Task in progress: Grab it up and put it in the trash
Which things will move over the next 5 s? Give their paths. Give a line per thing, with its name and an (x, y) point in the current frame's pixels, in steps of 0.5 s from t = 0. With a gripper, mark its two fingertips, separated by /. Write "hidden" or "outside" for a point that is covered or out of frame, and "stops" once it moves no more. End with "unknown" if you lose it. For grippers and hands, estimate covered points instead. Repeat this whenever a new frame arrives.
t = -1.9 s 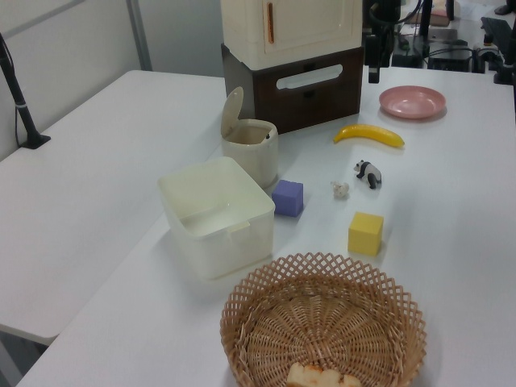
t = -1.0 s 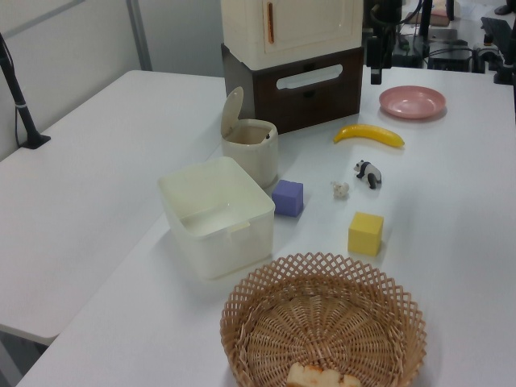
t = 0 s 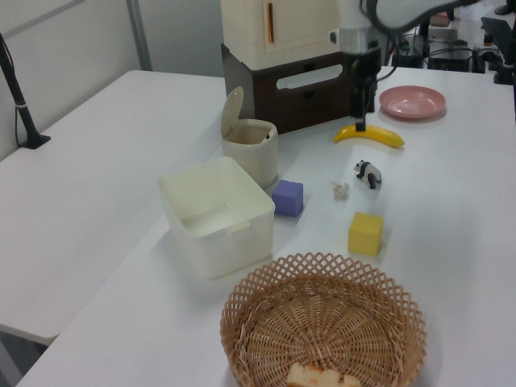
small white crumpled paper ball: (340, 190) (340, 190) (340, 190) (340, 190) (340, 190) (339, 190) (339, 190) (339, 190) (339, 189) (328, 161) (315, 125)
gripper: (370, 114)/(361, 131) (348, 161)/(342, 178) (344, 181)/(341, 195) (344, 186)/(342, 195) (341, 181)/(339, 189) (338, 171)/(337, 178) (341, 178)/(340, 188) (345, 190)/(344, 199) (343, 193)/(343, 197) (331, 176)/(331, 180) (319, 130)/(318, 133)

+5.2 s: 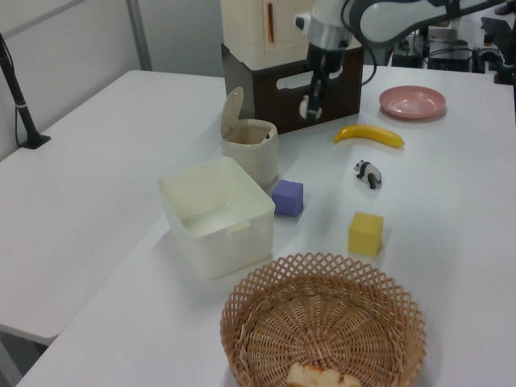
small white crumpled paper ball: (310, 108) (269, 92) (255, 103) hidden hidden hidden hidden hidden hidden hidden hidden
gripper: (311, 116)/(311, 119) (268, 95)/(266, 97) (254, 110)/(252, 113) (258, 102)/(249, 114) (259, 100)/(249, 113) (268, 99)/(255, 112) (325, 88)/(310, 104) (358, 82)/(344, 99) (371, 76)/(357, 92) (374, 80)/(359, 96) (379, 66)/(363, 79)

